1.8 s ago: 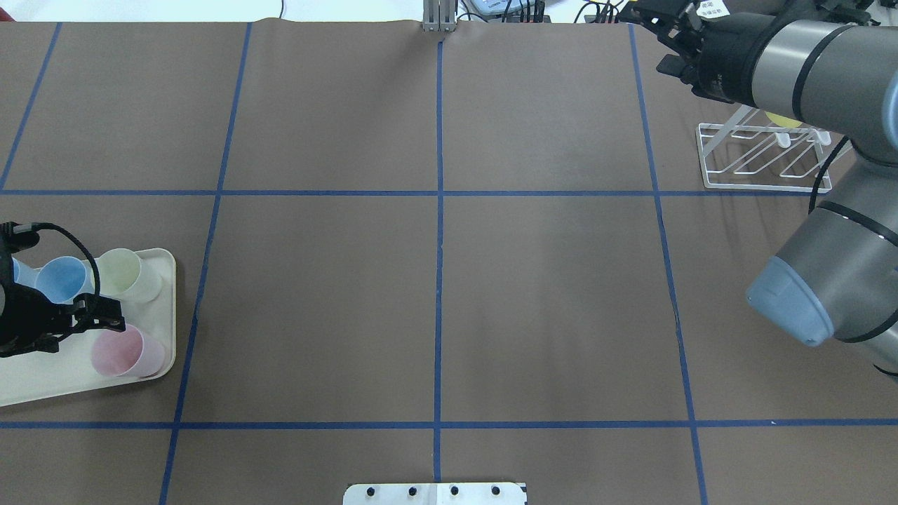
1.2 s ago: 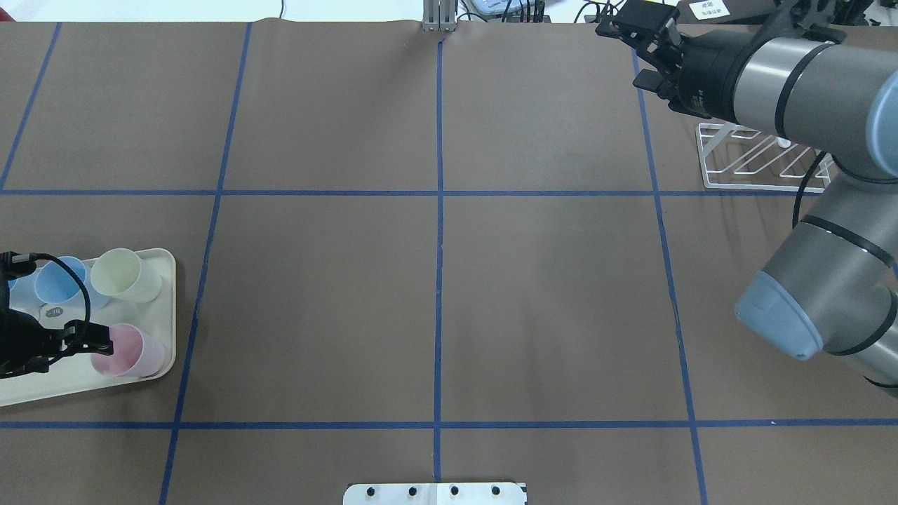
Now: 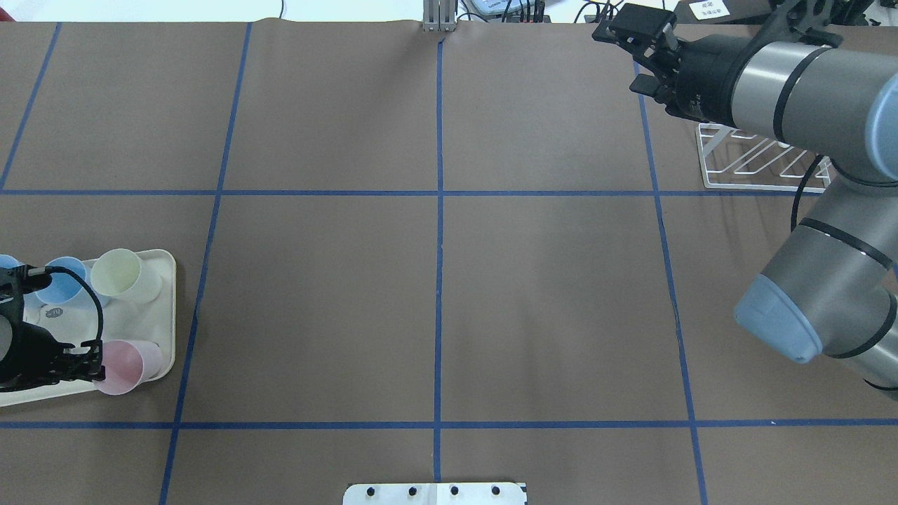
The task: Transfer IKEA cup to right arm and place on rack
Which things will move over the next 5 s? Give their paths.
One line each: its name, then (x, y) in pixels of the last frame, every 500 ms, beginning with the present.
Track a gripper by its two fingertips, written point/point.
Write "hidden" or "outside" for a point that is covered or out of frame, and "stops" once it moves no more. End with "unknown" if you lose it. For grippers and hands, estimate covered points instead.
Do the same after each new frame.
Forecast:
pink cup: (128, 365) (78, 301) (131, 199) (208, 110) (279, 80) (354, 91) (393, 101) (418, 123) (437, 130) (450, 127) (497, 101)
robot's left gripper: (96, 373)/(102, 372) (44, 323)/(46, 321) (104, 224)/(106, 222) (190, 125)/(191, 123) (269, 111)/(269, 108) (362, 134)/(362, 132) (389, 139)/(388, 136) (414, 162)/(414, 160) (441, 172)/(440, 170) (457, 177)/(454, 156) (432, 199)/(422, 129)
robot's right gripper: (598, 34)/(632, 81) (586, 45)/(620, 91) (546, 72)/(572, 123) (499, 66)/(515, 126) (471, 48)/(482, 118) (461, 50)/(470, 122) (448, 67)/(459, 137) (444, 70)/(455, 140) (441, 75)/(453, 144) (441, 82)/(448, 136) (474, 51)/(482, 100)

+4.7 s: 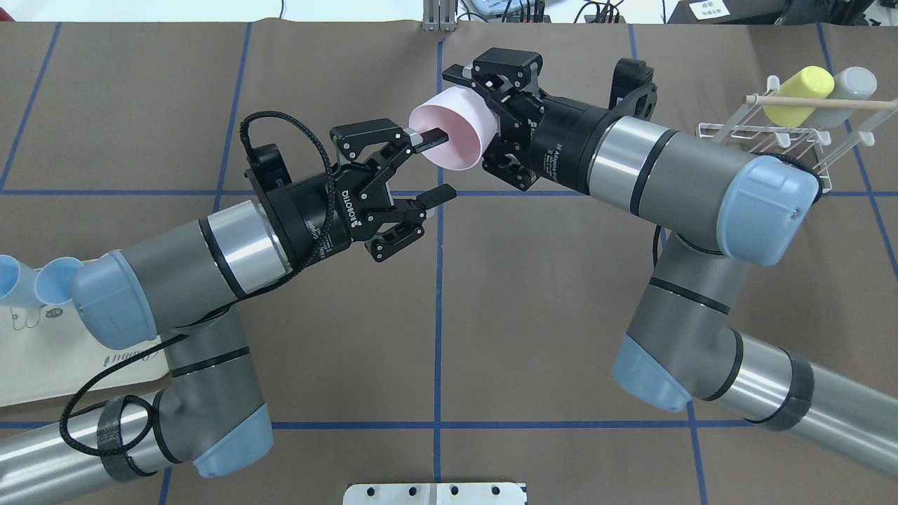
pink cup: (456, 126) (529, 81) (620, 43) hidden hidden hidden (801, 26) (795, 39) (791, 49) (773, 74) (758, 95)
robot's left gripper: (451, 181)/(445, 140) (417, 199)/(409, 132) (337, 179)/(350, 130) (238, 154)/(279, 121) (118, 138)/(171, 116) (53, 136)/(109, 117) (47, 136)/(103, 117) (49, 139)/(104, 120) (49, 139)/(104, 120) (48, 141)/(103, 121) (43, 145)/(99, 125)
robot's right gripper: (449, 75)/(456, 126) (514, 30)/(524, 75) outside/(639, 26) outside outside outside/(837, 10) (779, 14)/(822, 25) (776, 26)/(819, 35) (775, 33)/(817, 42) (764, 34)/(820, 46) (761, 12)/(823, 24)

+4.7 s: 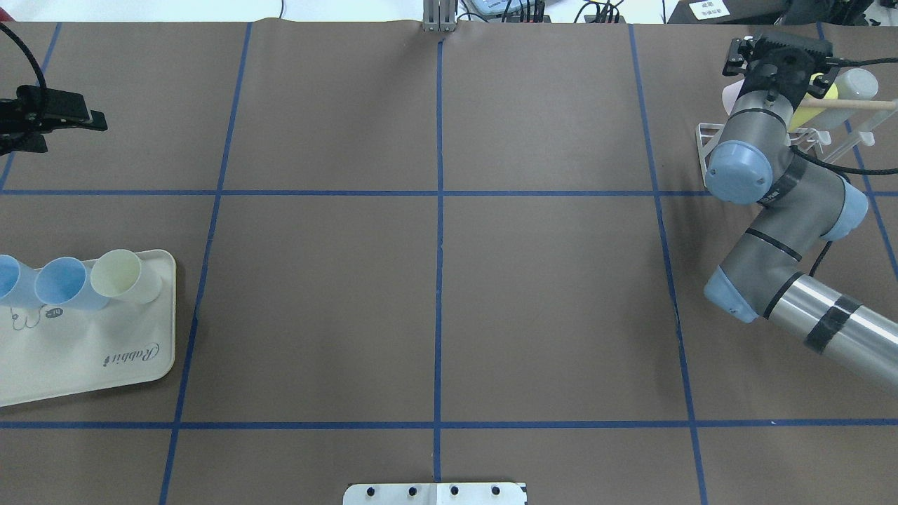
light blue cup: (17, 282) (17, 282) (17, 282) (17, 282) (17, 282) (17, 282) (17, 282) (17, 282) (13, 287) (8, 252) (3, 163)
robot's left gripper: (46, 143)/(101, 123) (33, 147)/(88, 127) outside/(21, 172) outside outside outside outside outside outside outside outside
robot's right gripper: (761, 31)/(821, 43) outside outside outside outside/(675, 31) outside/(646, 44) outside/(637, 53) outside/(635, 56) (602, 3)/(633, 58) (581, 20)/(611, 72) (571, 34)/(601, 85)

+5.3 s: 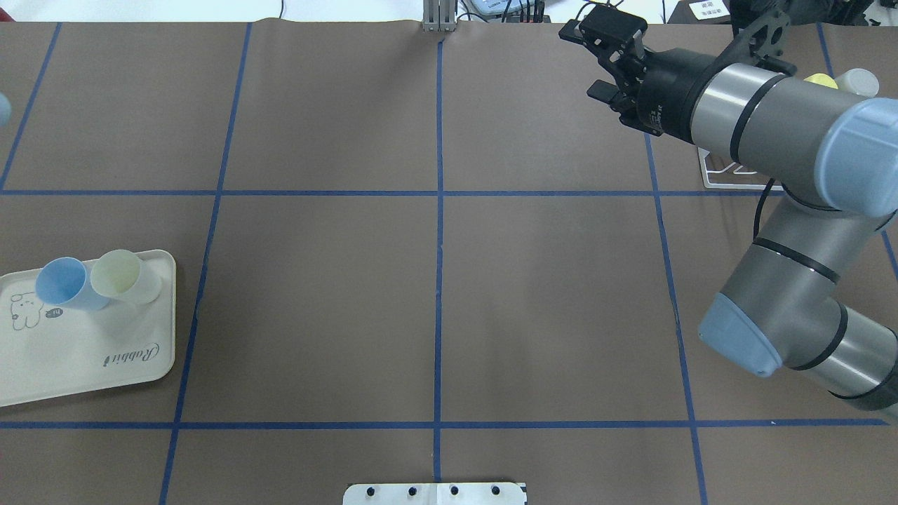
light blue cup: (0, 108) (92, 72) (183, 37) (285, 47) (394, 82) (447, 100) (460, 107) (473, 113) (487, 104) (528, 75) (610, 30)
robot's left gripper: outside (76, 48)/(77, 45) (208, 55)/(208, 52) (330, 115)/(330, 112) (417, 134)/(416, 131) (446, 132)/(445, 129) (458, 145)/(458, 143) (476, 149)/(475, 147) (491, 152)/(489, 147) (487, 182)/(471, 123) (452, 194)/(447, 138)
robot's right gripper: (565, 32)/(591, 86) (552, 30)/(569, 91) (529, 49)/(543, 111) (505, 56)/(517, 120) (489, 59)/(501, 126) (484, 62)/(496, 129) (482, 65)/(494, 132) (479, 70)/(492, 136) (477, 73)/(486, 129) (513, 35)/(522, 87) outside/(624, 29)

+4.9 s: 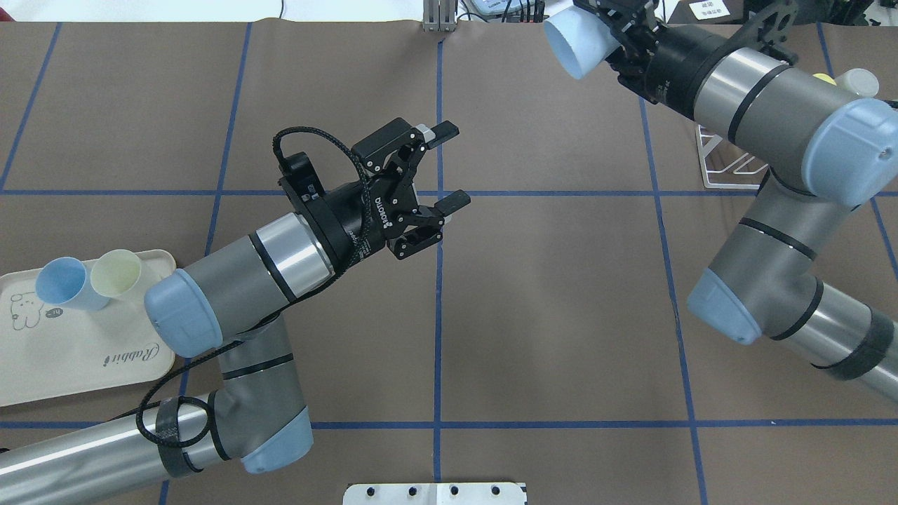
light blue cup: (582, 38) (673, 11) hidden hidden hidden (897, 102) (895, 106) (879, 121) (842, 157) stops
robot's left gripper: (465, 191)/(454, 130) (391, 186)/(403, 141) (276, 166)/(311, 126) (185, 158)/(230, 129) (163, 158)/(209, 131) (156, 155)/(202, 127) (151, 157)/(197, 129) (147, 160)/(193, 131) (146, 159)/(191, 131) (105, 161)/(152, 134) (1, 216)/(56, 204)
robot's right gripper: outside/(592, 43) outside/(715, 4) (816, 15)/(862, 27) outside outside (883, 95)/outside (870, 102)/outside (866, 107)/outside (855, 109)/outside (847, 86)/outside (827, 58)/(882, 71)

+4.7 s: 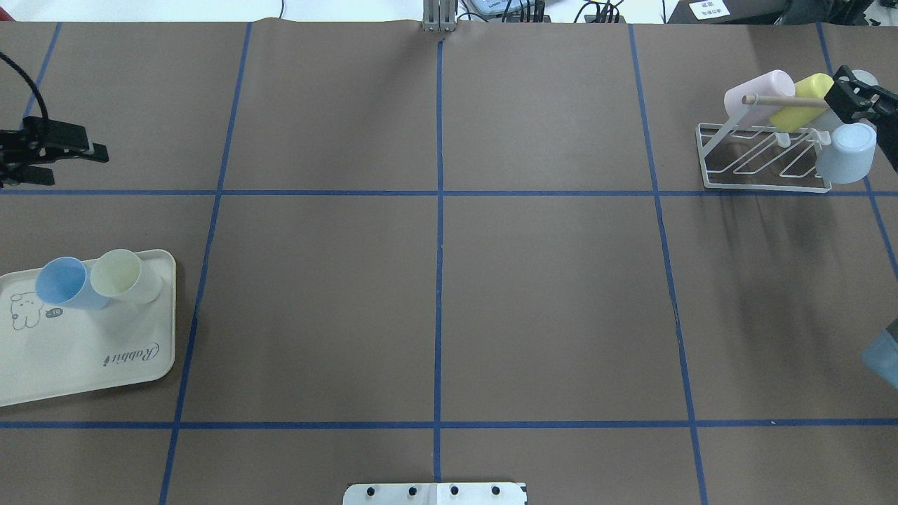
light blue cup: (72, 283) (72, 283) (72, 283) (72, 283) (72, 283) (66, 289) (30, 260) (86, 197) (166, 130) (246, 76) (324, 95)
robot's left gripper: (55, 178)/(105, 158) outside/(39, 229) outside/(33, 251) outside/(53, 277) (9, 298)/(64, 290) (36, 297)/(56, 294) (9, 273)/(11, 272) outside (87, 89)/(89, 88) (236, 104)/(237, 102) (320, 122)/(320, 120)
robot's right gripper: (842, 71)/outside (807, 52)/(852, 73) (741, 46)/(764, 84) (683, 40)/(696, 90) (666, 46)/(679, 96) (665, 47)/(678, 97) (664, 49)/(677, 98) (652, 62)/(666, 110) (631, 79)/(647, 125) (585, 80)/(598, 132) (508, 78)/(522, 134)

